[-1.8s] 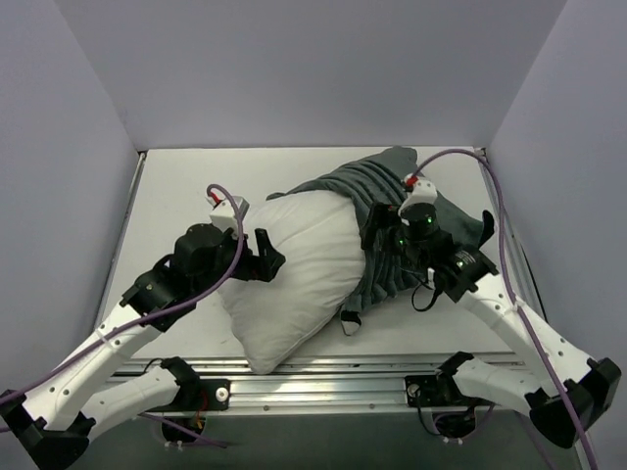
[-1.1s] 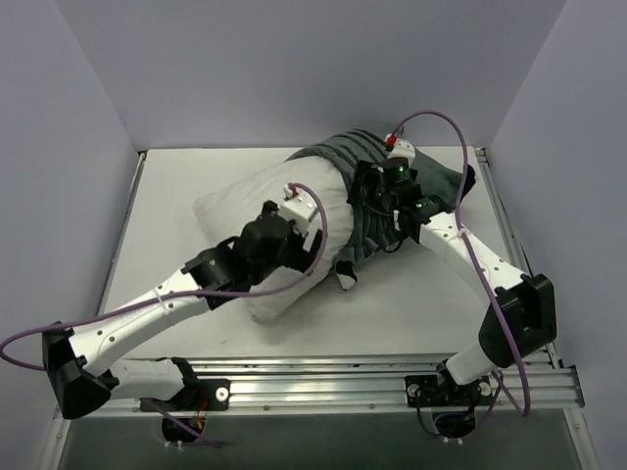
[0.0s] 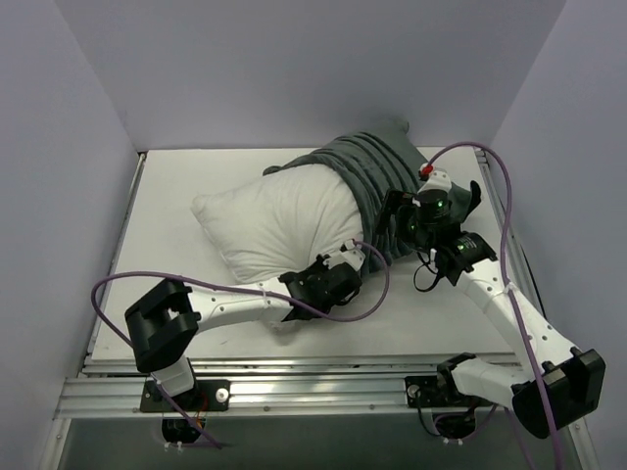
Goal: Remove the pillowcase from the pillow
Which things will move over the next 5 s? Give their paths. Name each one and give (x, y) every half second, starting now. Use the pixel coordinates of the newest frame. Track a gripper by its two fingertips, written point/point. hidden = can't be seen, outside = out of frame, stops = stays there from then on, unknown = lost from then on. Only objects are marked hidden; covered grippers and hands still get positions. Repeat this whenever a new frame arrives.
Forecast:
white pillow: (320, 217) (333, 225) (300, 232) (307, 235) (307, 236) (297, 236) (284, 237) (285, 238) (287, 238) (289, 243) (288, 262)
zebra-print pillowcase with grey-green lining: (386, 187) (397, 176) (340, 190) (313, 183) (309, 181) (311, 183) (314, 186) (310, 188) (310, 189) (334, 184) (373, 214)
robot's left gripper: (309, 272)/(309, 272) (348, 198)/(348, 198) (242, 223)/(242, 223) (196, 219)/(226, 208) (202, 255)/(232, 245) (225, 261)/(251, 245) (207, 216)/(235, 203) (250, 278)/(277, 268) (259, 275)/(283, 266) (259, 254)/(259, 254) (217, 246)/(217, 246)
robot's right gripper: (377, 218)/(413, 224) (420, 179)/(460, 192) (379, 192)/(416, 197) (339, 226)/(374, 222) (306, 230)/(340, 217) (262, 252)/(293, 236) (270, 237)/(305, 219) (288, 235)/(304, 225) (291, 234)/(294, 233) (345, 193)/(348, 193) (407, 189)/(409, 191)

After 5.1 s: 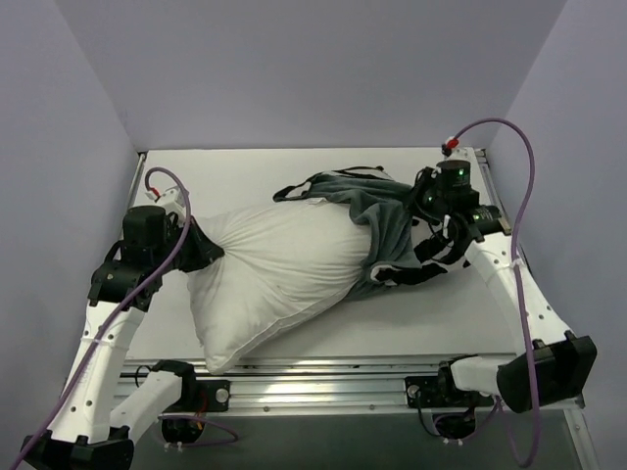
white pillow: (287, 268) (273, 283) (273, 283) (275, 284) (271, 281) (265, 273) (259, 260) (258, 255) (241, 243) (240, 237) (237, 231)
zebra-print pillowcase with grey-green lining: (384, 225) (368, 241) (369, 245) (369, 245) (377, 247) (386, 248) (374, 235) (362, 228) (350, 208) stops
robot's left gripper: (221, 250)/(221, 250) (209, 223)/(239, 220) (256, 224)/(285, 223) (278, 238)/(278, 238) (261, 231)/(261, 231) (227, 231)/(227, 231) (232, 200)/(245, 197) (247, 225)/(279, 232) (269, 269)/(300, 287) (256, 257)/(289, 267) (271, 261)/(271, 261)
robot's right gripper: (404, 199)/(406, 200) (346, 215)/(380, 212) (301, 191)/(336, 182) (318, 208)/(321, 207) (380, 182)/(383, 183) (393, 182)/(396, 183) (368, 161)/(398, 166) (345, 237)/(374, 236) (323, 211)/(353, 209) (327, 216)/(363, 213) (308, 241)/(341, 237)

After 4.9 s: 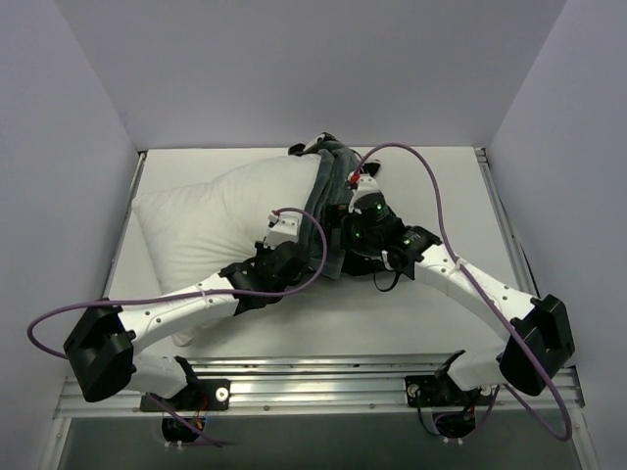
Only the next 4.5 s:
white pillow: (237, 231) (238, 232) (253, 252) (241, 283) (245, 268) (250, 254) (246, 252) stops
zebra-print pillowcase with grey-green lining: (346, 209) (356, 206) (403, 214) (409, 235) (403, 218) (397, 200) (384, 205) (380, 211) stops
robot's left gripper: (270, 260)/(270, 261) (269, 259)/(269, 259) (210, 239)/(210, 239) (185, 240)/(185, 240) (219, 158)/(219, 158) (190, 206)/(220, 201) (154, 211)/(193, 200) (82, 212)/(131, 201) outside/(48, 232) (1, 269)/(55, 244)
robot's right gripper: (314, 238)/(348, 234) (321, 243)/(327, 243) (449, 206)/(452, 208) (460, 175)/(462, 177) (491, 81)/(494, 83) (380, 154)/(384, 154) (322, 141)/(353, 141) (412, 121)/(460, 128) (548, 164)/(604, 183) (536, 185)/(595, 203)

